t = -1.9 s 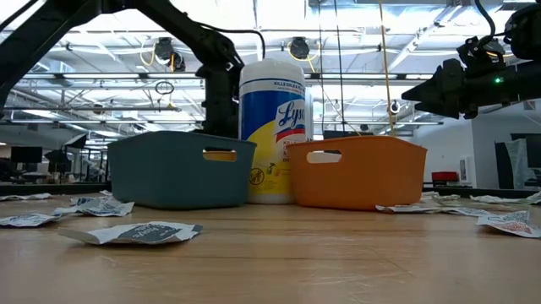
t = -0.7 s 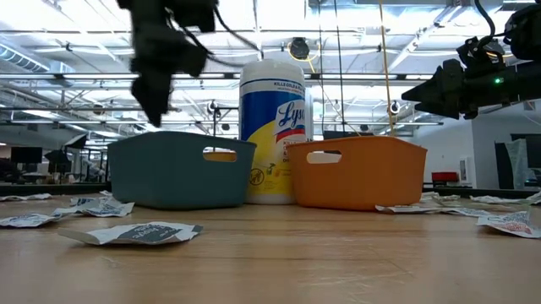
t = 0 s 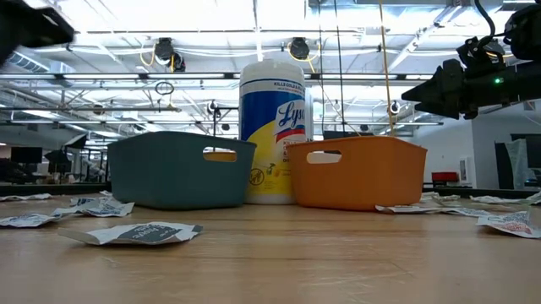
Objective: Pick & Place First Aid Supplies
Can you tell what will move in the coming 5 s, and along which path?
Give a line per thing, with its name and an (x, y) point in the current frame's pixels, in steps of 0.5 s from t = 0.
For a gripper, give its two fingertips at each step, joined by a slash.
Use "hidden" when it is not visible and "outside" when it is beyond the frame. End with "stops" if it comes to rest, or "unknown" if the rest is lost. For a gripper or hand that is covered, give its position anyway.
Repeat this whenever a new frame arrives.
white first aid packet: hidden hidden hidden hidden hidden hidden hidden (33, 58) (99, 81) (143, 98) (171, 112)
robot's left gripper: outside outside outside outside outside outside outside outside (98, 81)/(98, 81) (129, 105)/(129, 105) (154, 120)/(154, 120)

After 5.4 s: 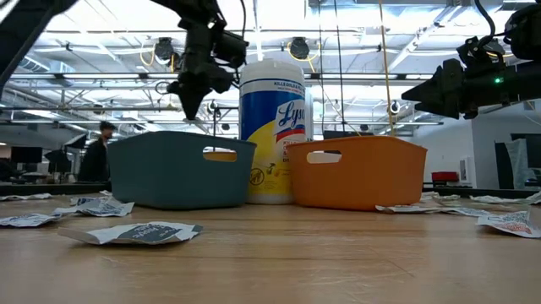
black and white packet: (134, 233) (134, 233) (134, 233) (134, 233) (134, 233) (134, 233) (134, 233) (134, 233) (135, 233) (142, 231) (150, 230)
robot's left gripper: (187, 121)/(187, 121) (208, 148)/(208, 148) (211, 158)/(214, 157) (205, 151)/(220, 147) (184, 138)/(196, 131) (109, 124)/(91, 107) (86, 114)/(37, 92) (142, 88)/(81, 49) (174, 96)/(95, 51) (175, 201)/(76, 198) (151, 238)/(97, 248)

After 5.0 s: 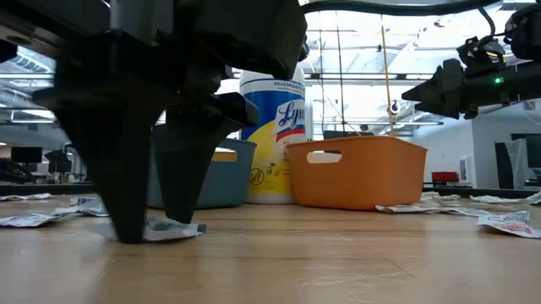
black and white packet: (150, 230) (145, 182) (141, 135) (137, 87) (167, 109) (190, 127) hidden hidden hidden hidden hidden
robot's left gripper: (151, 238)/(97, 248) (97, 145)/(94, 144) (71, 65)/(68, 63) (136, 94)/(136, 94) (156, 114)/(156, 114) (195, 141)/(195, 141) (200, 166)/(203, 165) (185, 138)/(200, 133) (147, 144)/(162, 143) (117, 153)/(136, 154) (107, 182)/(125, 185)

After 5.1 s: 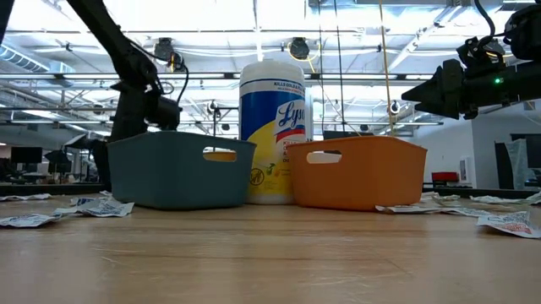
robot's left gripper: (104, 187)/(122, 190) (109, 190)/(118, 192) (113, 192)/(116, 192) (105, 184)/(120, 186) (103, 188)/(115, 192) (99, 195)/(104, 197) (101, 200)/(101, 200) (99, 195)/(111, 196) (93, 203)/(98, 203) (99, 196)/(99, 196) (102, 153)/(102, 153)

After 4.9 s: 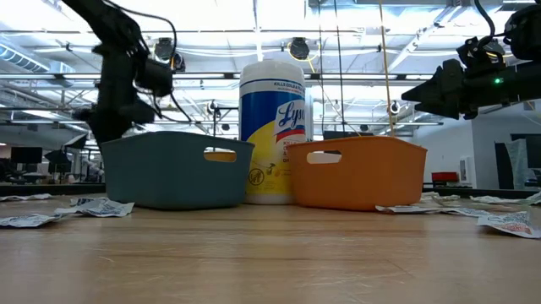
robot's left gripper: (105, 160)/(105, 160) (133, 140)/(133, 140) (156, 138)/(156, 138) (153, 151)/(155, 151) (151, 142)/(163, 138) (151, 143)/(163, 141) (155, 159)/(166, 157) (147, 175)/(159, 174) (152, 175)/(163, 173) (137, 194)/(149, 195) (138, 202)/(142, 202)

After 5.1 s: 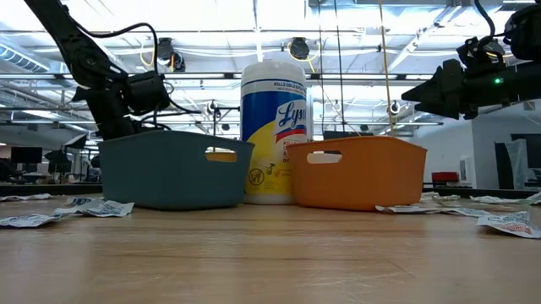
teal plastic basket: (175, 170) (181, 169) (181, 169) (181, 169) (181, 169) (181, 169) (181, 169) (181, 169) (181, 169) (187, 169) (188, 169)
black and white packet: hidden hidden (164, 126) (150, 124) hidden hidden hidden hidden hidden hidden hidden
robot's left gripper: (140, 203)/(141, 203) (137, 161)/(137, 161) (152, 131)/(152, 131) (146, 120)/(146, 120) (137, 136)/(137, 136) (145, 139)/(145, 137) (141, 125)/(150, 125) (81, 139)/(85, 135) (67, 183)/(75, 182) (85, 195)/(90, 199) (72, 207)/(75, 209)

